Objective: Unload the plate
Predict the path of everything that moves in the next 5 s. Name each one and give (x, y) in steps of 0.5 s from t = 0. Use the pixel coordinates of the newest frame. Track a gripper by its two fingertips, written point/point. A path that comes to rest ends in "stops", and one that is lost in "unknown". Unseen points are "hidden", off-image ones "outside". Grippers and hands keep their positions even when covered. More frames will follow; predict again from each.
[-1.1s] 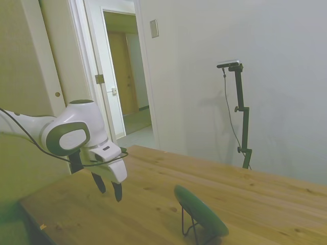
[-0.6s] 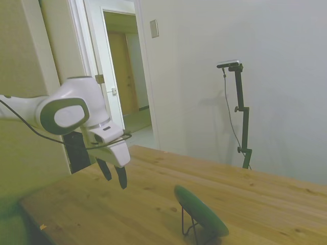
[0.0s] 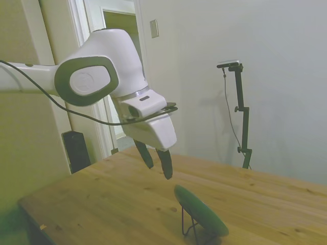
green plate: (201, 211) (201, 211) (201, 211) (201, 211) (201, 211) (201, 211) (201, 211) (200, 213) (201, 219) (209, 198) (215, 180)
black wire plate stand: (200, 227) (200, 227) (200, 227) (200, 227) (200, 227) (200, 227) (200, 227) (200, 229) (205, 230) stops
gripper: (170, 176)/(153, 166) (207, 174)/(178, 167) (200, 167)/(170, 163) (195, 183)/(168, 176) (189, 191)/(162, 182) (187, 197)/(161, 186) (184, 197)/(164, 189) (180, 197)/(173, 194) (180, 192)/(180, 192) (187, 174)/(187, 174) (194, 142)/(194, 142)

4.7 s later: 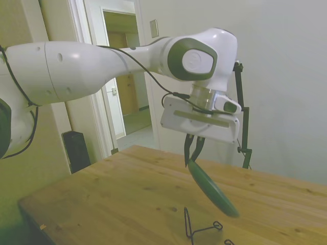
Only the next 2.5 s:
green plate: (213, 189) (216, 176) (219, 164) (222, 176) (224, 181) (225, 182)
gripper: (190, 163)/(190, 163) (196, 142)/(196, 142) (203, 154)/(203, 154) (206, 166)/(206, 166) (207, 170)/(207, 170) unknown

